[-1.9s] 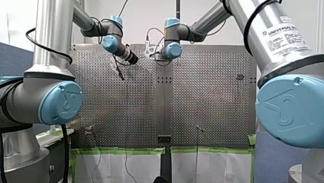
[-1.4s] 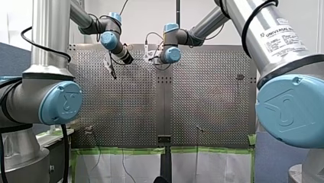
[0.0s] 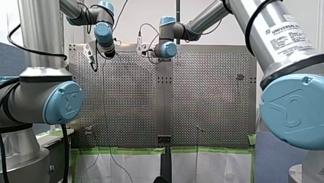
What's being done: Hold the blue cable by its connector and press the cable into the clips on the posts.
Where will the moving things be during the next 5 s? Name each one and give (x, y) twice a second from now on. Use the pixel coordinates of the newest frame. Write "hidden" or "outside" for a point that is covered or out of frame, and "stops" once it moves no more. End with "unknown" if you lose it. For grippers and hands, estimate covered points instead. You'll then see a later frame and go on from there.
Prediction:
blue cable: (106, 115) (103, 113) (96, 112) stops
robot's left gripper: (110, 54) (105, 51) (101, 52) (95, 51) (94, 53) (99, 51) (99, 51) (98, 51) (99, 51) (99, 54) (101, 55)
robot's right gripper: (144, 52) (141, 49) (139, 48) (139, 47) (138, 47) (140, 47) (142, 48) (140, 48) (139, 48) (141, 49) (144, 50)

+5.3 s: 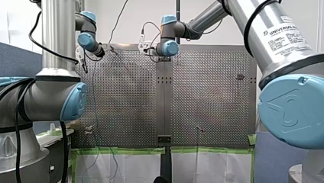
blue cable: (96, 110) (95, 109) (95, 108) (97, 107) (98, 107) (97, 107) (96, 107) (96, 107) (98, 107) (105, 107) (106, 106)
robot's left gripper: (102, 53) (102, 49) (102, 48) (104, 51) (104, 51) (103, 51) (100, 53) (100, 56) (102, 56) (105, 52) (109, 45)
robot's right gripper: (146, 51) (149, 51) (154, 52) (157, 52) (159, 55) stops

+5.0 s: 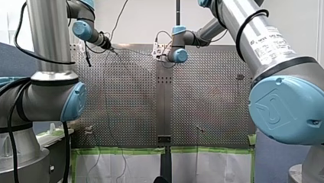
robot's left gripper: (109, 45) (109, 46) (110, 48) (110, 48) (110, 47) (110, 48) (110, 48) (108, 48) (108, 48) (113, 49) (117, 45)

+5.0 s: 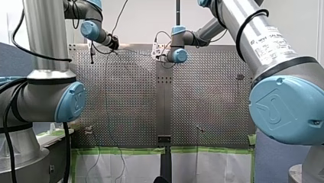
robot's left gripper: (117, 45) (120, 49) (123, 52) (123, 51) (123, 51) (122, 51) (123, 51) (125, 53) (128, 63) (130, 73) (131, 77)
robot's right gripper: (158, 57) (158, 57) (159, 57) (159, 57) (159, 57) (159, 57) (159, 58) (160, 67) (161, 75) (162, 79) (163, 86)

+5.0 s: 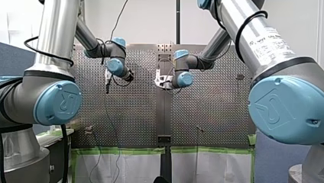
blue cable: (107, 112) (112, 115) (119, 118) (120, 121) (120, 122) (119, 118) (118, 113) (117, 107) (117, 103) (119, 100) (121, 98)
robot's left gripper: (131, 77) (134, 92) (137, 101) (143, 106) (149, 114) (153, 122) (164, 131) (176, 142) (178, 138) (182, 134) (185, 141)
robot's right gripper: (163, 86) (166, 93) (170, 100) (177, 118) (184, 125) (192, 128) (197, 139) (204, 138) (215, 148) (221, 139) (231, 135)

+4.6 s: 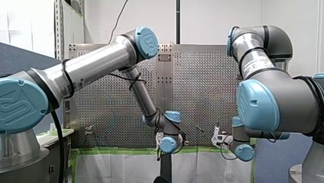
blue cable: (119, 99) (121, 98) (123, 97) (125, 96) (126, 96) stops
robot's left gripper: (183, 136) (186, 139) (187, 133) (192, 137) (194, 141) (194, 132) (193, 131) (192, 132) (189, 129) (188, 127) (186, 126)
robot's right gripper: (223, 137) (233, 134) (233, 132) (234, 132) (233, 134) (231, 134) (232, 133) (232, 133) (233, 137) (234, 136) (235, 133)

